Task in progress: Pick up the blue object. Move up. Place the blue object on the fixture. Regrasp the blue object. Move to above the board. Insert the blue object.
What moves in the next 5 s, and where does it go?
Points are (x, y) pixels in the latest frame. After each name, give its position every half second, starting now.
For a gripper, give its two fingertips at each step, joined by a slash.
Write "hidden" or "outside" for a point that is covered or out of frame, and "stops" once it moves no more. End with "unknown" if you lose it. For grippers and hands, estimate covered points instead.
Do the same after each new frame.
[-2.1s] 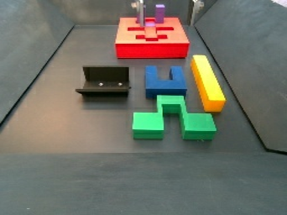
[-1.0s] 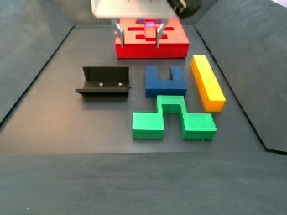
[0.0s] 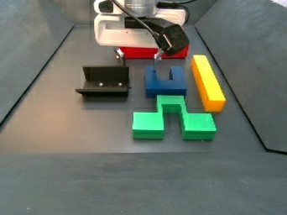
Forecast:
blue U-shaped block: (165, 82) (165, 82) (165, 82) (165, 82) (162, 82) (158, 82) (159, 82) (159, 79) (157, 70) (155, 62) (139, 46)
gripper: (123, 67)/(152, 69) (122, 66)/(151, 68) (126, 64)/(156, 66) (128, 70)/(157, 71) (129, 71)/(157, 72) (136, 71)/(149, 71) (137, 71)/(150, 71) (137, 71)/(150, 71) (137, 67)/(151, 67) (134, 52)/(148, 52) (116, 31)/(131, 33)

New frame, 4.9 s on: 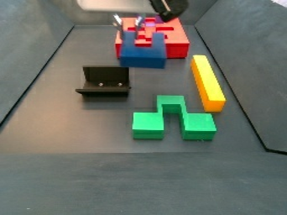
blue U-shaped block: (143, 50) (125, 31) (110, 18) (106, 24) (102, 30) (100, 39) (99, 45) (97, 50) (96, 56) (95, 61) (97, 66)
gripper: (119, 35)/(134, 36) (102, 13)/(118, 15) outside outside (72, 7)/(89, 6) (70, 28)/(86, 26) (71, 26)/(88, 25) (68, 30)/(84, 29) (63, 40)/(79, 41) (70, 44)/(86, 45) (73, 51)/(88, 51)

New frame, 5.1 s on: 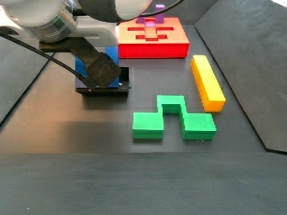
blue U-shaped block: (97, 67) (102, 69) stops
gripper: (73, 52)/(88, 53) (80, 55)/(94, 55) (72, 55)/(104, 55) (60, 36)/(96, 36) (57, 24)/(91, 19) (61, 23)/(94, 17) (67, 11)/(100, 5) outside outside outside outside

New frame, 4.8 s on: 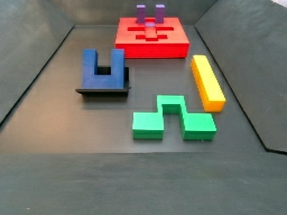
gripper: outside outside/(87, 5) (56, 22)/(88, 26) (61, 40)/(93, 42) (67, 46)/(99, 48) (68, 48)/(101, 49) (74, 55)/(106, 56) (79, 58)/(111, 58) (77, 58)/(109, 58) (77, 59)/(108, 60) (86, 59)/(100, 60)

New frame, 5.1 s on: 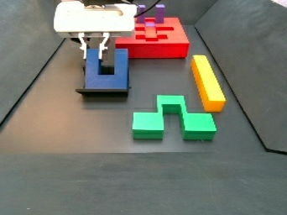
blue U-shaped block: (107, 69) (106, 68) (104, 61) (99, 41) hidden hidden hidden hidden hidden hidden hidden
gripper: (86, 59)/(100, 60) (85, 59)/(99, 59) (84, 54)/(98, 54) (79, 43)/(94, 43) outside outside outside outside outside outside outside

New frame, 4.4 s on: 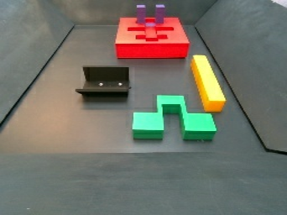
blue U-shaped block: hidden hidden hidden (136, 3) (144, 8) (150, 10) (151, 14) (152, 17) (152, 19) (153, 19) (154, 23)
gripper: outside outside outside outside outside outside (131, 2)/(144, 4) (132, 7)/(144, 8) (133, 8)/(145, 9) (133, 8)/(145, 9) (135, 12)/(147, 13)

